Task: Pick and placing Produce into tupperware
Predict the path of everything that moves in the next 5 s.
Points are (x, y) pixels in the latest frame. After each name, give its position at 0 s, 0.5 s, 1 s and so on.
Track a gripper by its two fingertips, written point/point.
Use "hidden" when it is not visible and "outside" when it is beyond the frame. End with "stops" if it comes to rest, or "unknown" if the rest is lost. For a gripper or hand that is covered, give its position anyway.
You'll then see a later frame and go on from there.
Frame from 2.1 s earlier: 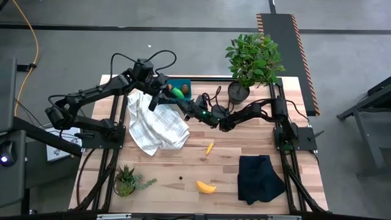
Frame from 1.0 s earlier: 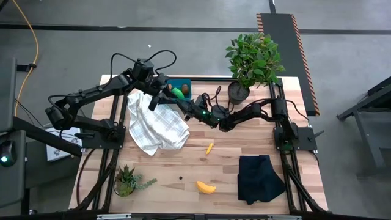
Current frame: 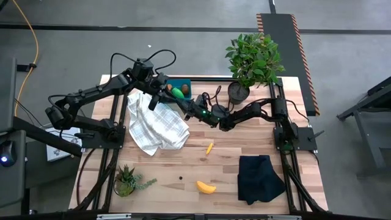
dark purple produce: (174, 100) (174, 100) (174, 99) (175, 97) (174, 92) (170, 90) (169, 92) (169, 93) stops
robot's left gripper: (177, 100)/(177, 101) (177, 100)/(177, 101) (177, 99)/(177, 101) (178, 98)/(177, 99) (178, 91)/(178, 93) (171, 84)/(172, 85) (172, 87)/(173, 88) (170, 85)/(171, 86) (168, 87)/(169, 88) (167, 87)/(169, 89) (174, 84)/(175, 87)

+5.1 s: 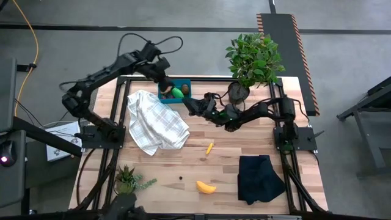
robot's left gripper: (173, 83)/(174, 85) (161, 85)/(162, 86) (149, 106)/(149, 107) (158, 128)/(158, 129) (161, 133)/(161, 134) (159, 136)/(159, 137) stops
robot's right gripper: (185, 98)/(182, 99) (194, 124)/(193, 122) (211, 139)/(211, 133) (214, 143)/(212, 137) (212, 148)/(210, 142) (212, 150)/(209, 145) stops

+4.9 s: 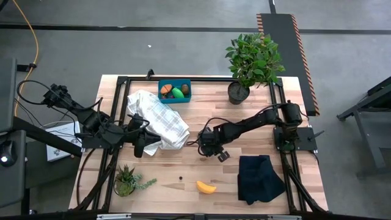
small yellow corn cob: hidden hidden hidden hidden hidden (175, 123) (169, 119) (163, 111) (162, 100) (162, 95) (162, 95)
robot's left gripper: (161, 138)/(161, 139) (161, 138)/(161, 139) (161, 138)/(161, 139) (161, 138)/(161, 139) (160, 138)/(161, 139) (160, 133)/(160, 135) (157, 114)/(159, 117) (158, 104)/(159, 108) (157, 93)/(158, 97) (158, 89)/(159, 93) (163, 91)/(163, 96)
robot's right gripper: (211, 151)/(209, 147) (211, 151)/(209, 148) (210, 150)/(209, 149) (200, 147)/(199, 145) (184, 134)/(184, 132) (174, 124)/(174, 123) (168, 121)/(169, 120) (161, 111)/(162, 110) (161, 105)/(161, 104) (161, 97)/(161, 96) (161, 97)/(161, 96)

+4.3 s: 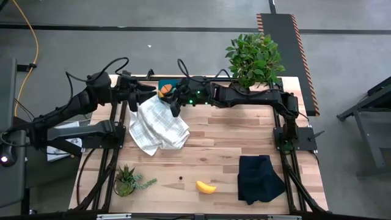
small yellow corn cob: (162, 95) (162, 95) (161, 95) (161, 95) (161, 95) (161, 95) (161, 95) (164, 94) (166, 90) (168, 89) (169, 91)
robot's left gripper: (157, 88)/(157, 92) (161, 92)/(162, 96) (163, 91)/(163, 94) (163, 92)/(163, 94) (163, 92)/(163, 93) (163, 92)/(163, 93) (163, 92)/(163, 93) (166, 90)/(166, 91) (167, 81)/(167, 81) (172, 78)/(173, 79) (173, 83)/(174, 84)
robot's right gripper: (161, 99)/(162, 98) (161, 97)/(161, 95) (161, 97)/(161, 96) (160, 97)/(161, 96) (161, 96)/(161, 95) (161, 97)/(161, 95) (164, 101)/(166, 97) (173, 116)/(175, 112) (177, 125)/(179, 120) (181, 129)/(183, 124) (185, 129)/(187, 123)

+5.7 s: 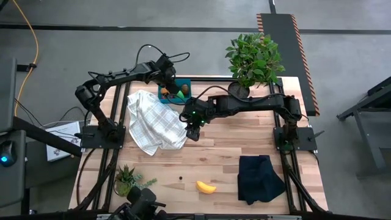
robot's left gripper: (173, 85)/(174, 86) (172, 85)/(175, 87) (174, 82)/(176, 84) (170, 90)/(171, 92) (170, 120)/(171, 122) (163, 146)/(164, 148) (153, 165)/(153, 167) (149, 169)/(149, 171) (146, 172)/(146, 175) stops
robot's right gripper: (186, 129)/(187, 124) (186, 129)/(188, 124) (189, 126)/(191, 120) (202, 125)/(204, 119) (217, 140)/(218, 135) (216, 154)/(217, 150) (206, 167)/(209, 161) (201, 180)/(205, 173) (203, 191)/(209, 183) (205, 192)/(210, 184) (203, 189)/(208, 181)

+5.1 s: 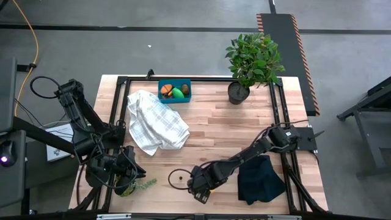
yellow banana: (206, 188) (206, 188) hidden hidden hidden hidden hidden hidden hidden hidden (192, 97)
robot's left gripper: (146, 173)/(145, 176) (146, 174)/(145, 176) (145, 175)/(145, 177) (145, 174)/(145, 177) (145, 174)/(144, 177) (147, 170)/(147, 173) (148, 159)/(149, 161) (147, 151)/(148, 153) (159, 136)/(159, 138) (169, 107)/(169, 109) (170, 102)/(171, 103)
robot's right gripper: (203, 190)/(208, 181) (202, 191)/(206, 182) (205, 191)/(209, 182) (207, 183)/(211, 174) (208, 181)/(211, 176) (197, 178)/(200, 173) (179, 162)/(182, 157) (184, 144)/(187, 140) (195, 111)/(199, 106) (194, 95)/(198, 90) (191, 104)/(194, 99)

